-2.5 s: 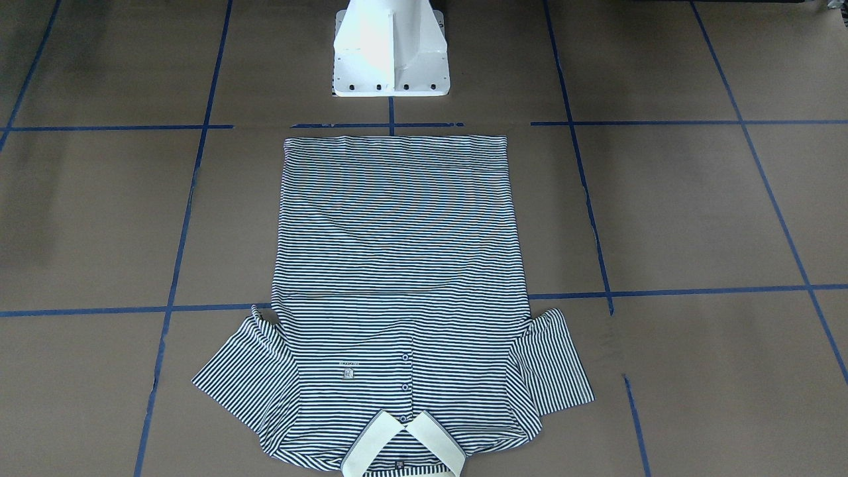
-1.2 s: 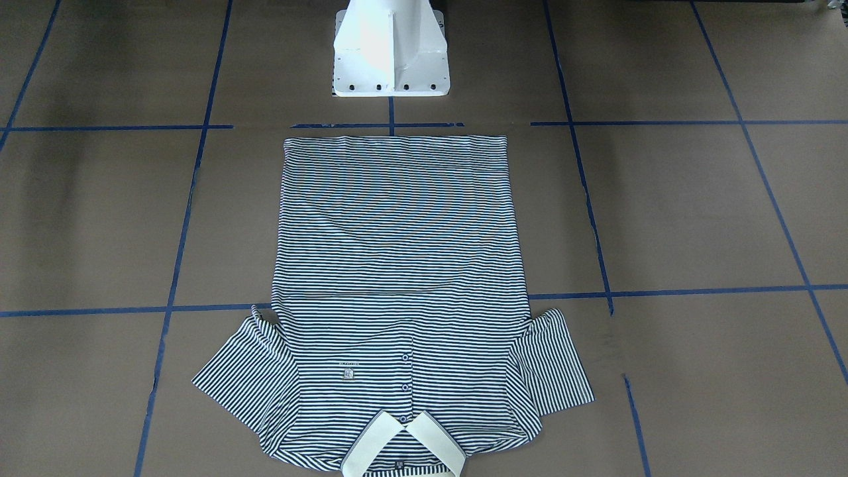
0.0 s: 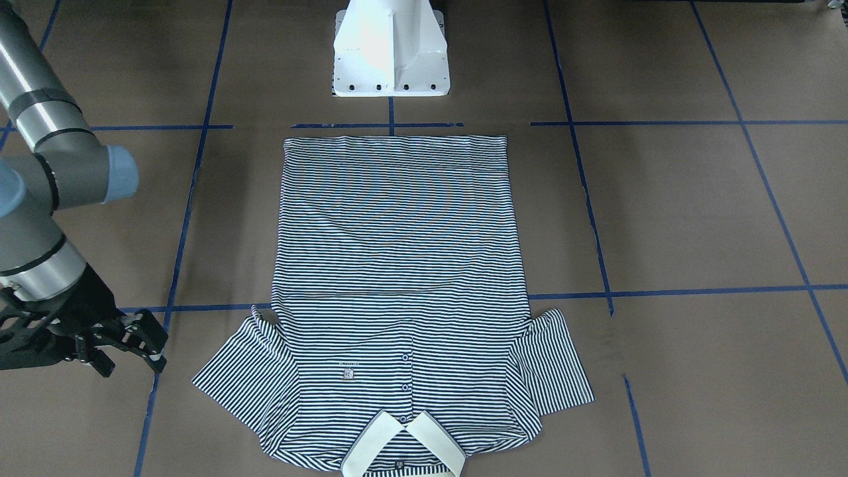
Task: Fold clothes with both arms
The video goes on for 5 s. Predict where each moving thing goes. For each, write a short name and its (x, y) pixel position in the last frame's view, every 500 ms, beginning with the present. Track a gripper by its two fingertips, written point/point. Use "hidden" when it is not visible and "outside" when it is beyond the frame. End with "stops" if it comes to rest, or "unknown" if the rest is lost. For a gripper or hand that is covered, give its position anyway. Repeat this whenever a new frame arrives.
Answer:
robot's left gripper: outside outside outside outside outside outside outside outside outside outside/(824, 282) (765, 347)/(702, 325)
robot's right gripper: (161, 367)/(109, 372) (210, 380)/(173, 382) (220, 380)/(186, 380) (219, 378)/(191, 378) (213, 381)/(212, 381) (254, 384)/(254, 384) (317, 382)/(316, 382) (330, 384)/(330, 384) (343, 392)/(312, 384) (282, 396)/(219, 395) (149, 385)/(79, 399)

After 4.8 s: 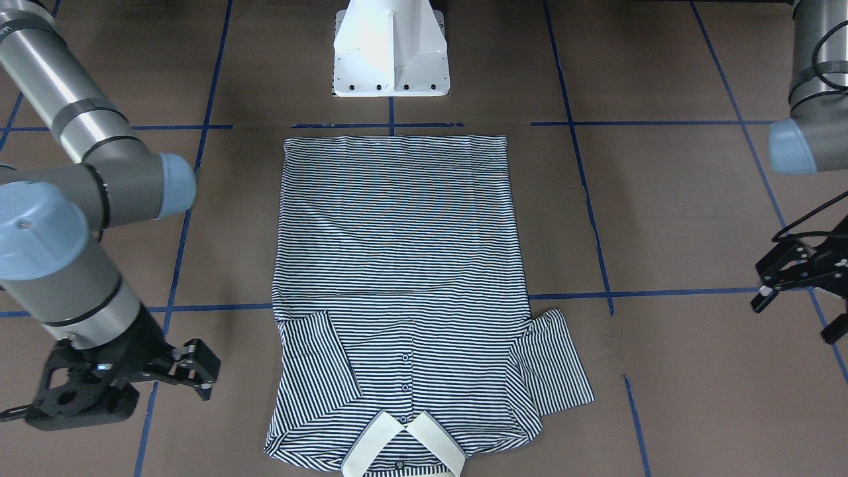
robot's left gripper: (819, 339)/(753, 311) (677, 355)/(620, 342) (632, 382)/(586, 383) (623, 397)/(582, 397) (617, 402)/(581, 402) (614, 404)/(582, 404) (607, 402)/(577, 401) (600, 398)/(572, 398) (596, 396)/(569, 395) (583, 396)/(575, 396) (561, 394)/(561, 394)
robot's right gripper: (203, 393)/(135, 402) (77, 367)/(6, 386) (58, 362)/outside stops

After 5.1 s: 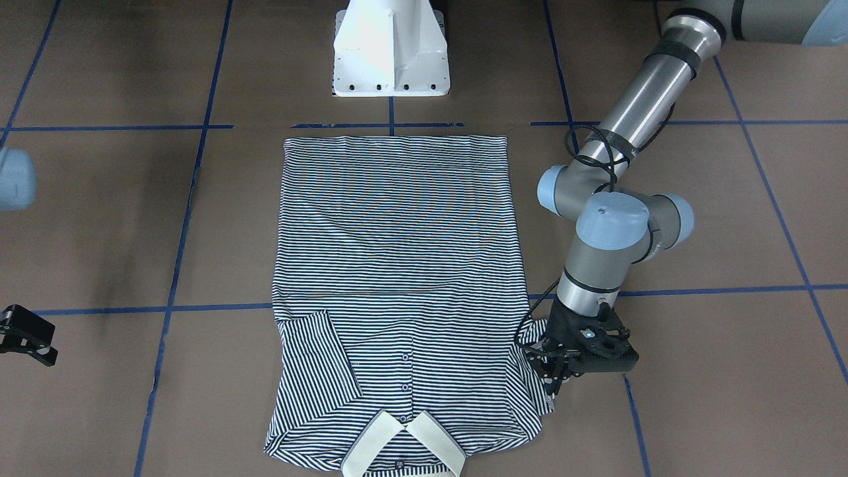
robot's left gripper: (550, 392)/(550, 392) (471, 373)/(470, 373) (465, 375)/(460, 376) (483, 335)/(439, 330) (508, 258)/(458, 244) (505, 183)/(461, 169) (521, 147)/(483, 139) (512, 142)/(491, 139) (511, 144)/(493, 143) (508, 147)/(493, 145) (503, 147)/(500, 146)
robot's right gripper: (52, 361)/outside (52, 361)/outside (54, 360)/outside (98, 344)/(34, 353) (223, 240)/(173, 244) (283, 141)/(240, 142) (301, 115)/(261, 115) stops

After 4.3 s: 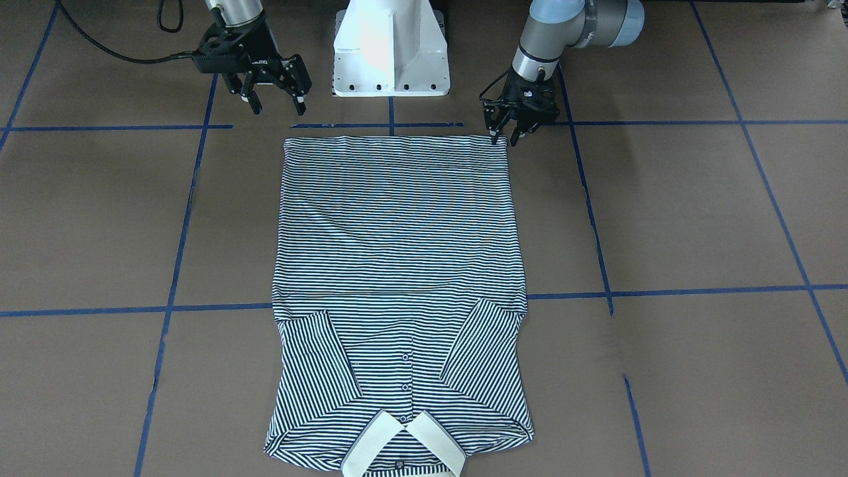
robot's right gripper: (302, 114)/(262, 114) (302, 114)/(262, 114) (302, 115)/(262, 115) (297, 131)/(267, 128) (296, 139)/(273, 136) (296, 139)/(277, 137) (296, 142)/(277, 140) (296, 144)/(277, 142) (307, 149)/(289, 147) (302, 152)/(289, 150) (299, 152)/(286, 151)

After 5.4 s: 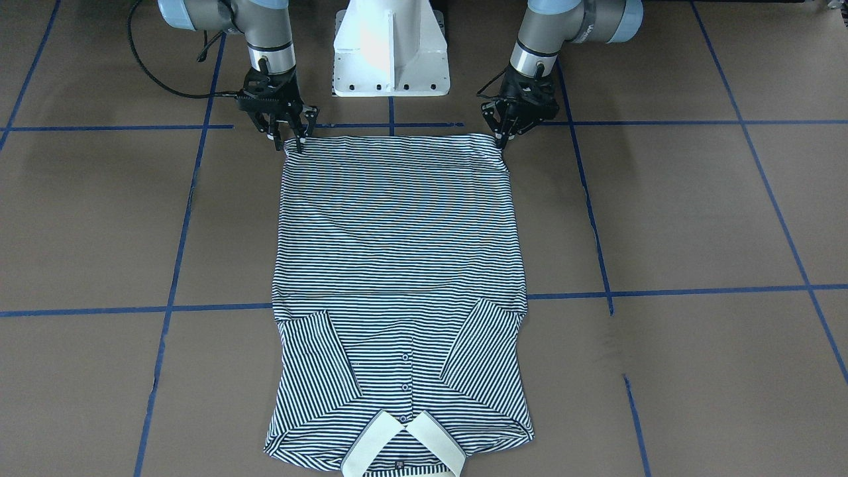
striped polo shirt: (399, 303) (399, 303) (399, 303) (395, 293) (391, 258) (387, 216) (389, 242) (390, 263) (390, 276) (390, 289) (390, 290)
robot's left gripper: (499, 149)/(498, 149) (498, 149)/(498, 149) (498, 149)/(498, 149) (498, 144)/(497, 144) (500, 70)/(499, 70) (490, 35)/(489, 35) (501, 89)/(500, 88) (524, 176)/(524, 176) (526, 278)/(525, 278) (535, 321)/(534, 321) (526, 326)/(525, 326)
robot's right gripper: (301, 152)/(281, 151) (298, 153)/(283, 151) (296, 152)/(288, 152) (295, 143)/(294, 143) (269, 75)/(268, 75) (262, 55)/(262, 55) (255, 104)/(254, 104) (251, 182)/(250, 181) (260, 286)/(259, 285) (261, 326)/(260, 326) (256, 331)/(255, 331)

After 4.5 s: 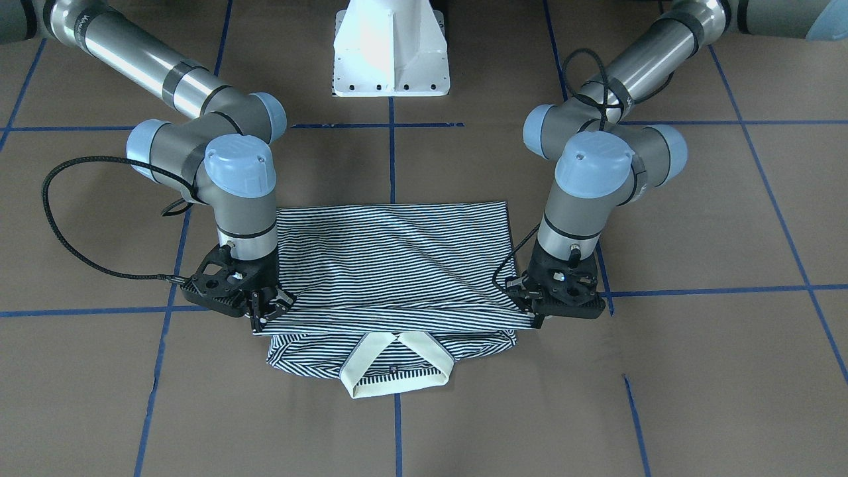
striped polo shirt: (390, 290) (390, 290) (390, 290) (390, 290) (390, 290) (390, 290) (390, 290) (390, 290) (414, 298) (458, 313) (478, 327)
robot's left gripper: (535, 324)/(534, 324) (525, 326)/(524, 325) (543, 306)/(510, 298) (553, 246)/(507, 232) (517, 220)/(493, 216) (512, 218)/(493, 215) (508, 217)/(493, 214) (496, 211)/(494, 210) (523, 227)/(522, 227) (608, 311)/(607, 311) (631, 397)/(630, 397)
robot's right gripper: (260, 328)/(259, 327) (256, 331)/(255, 331) (268, 331)/(237, 326) (263, 316)/(209, 312) stops

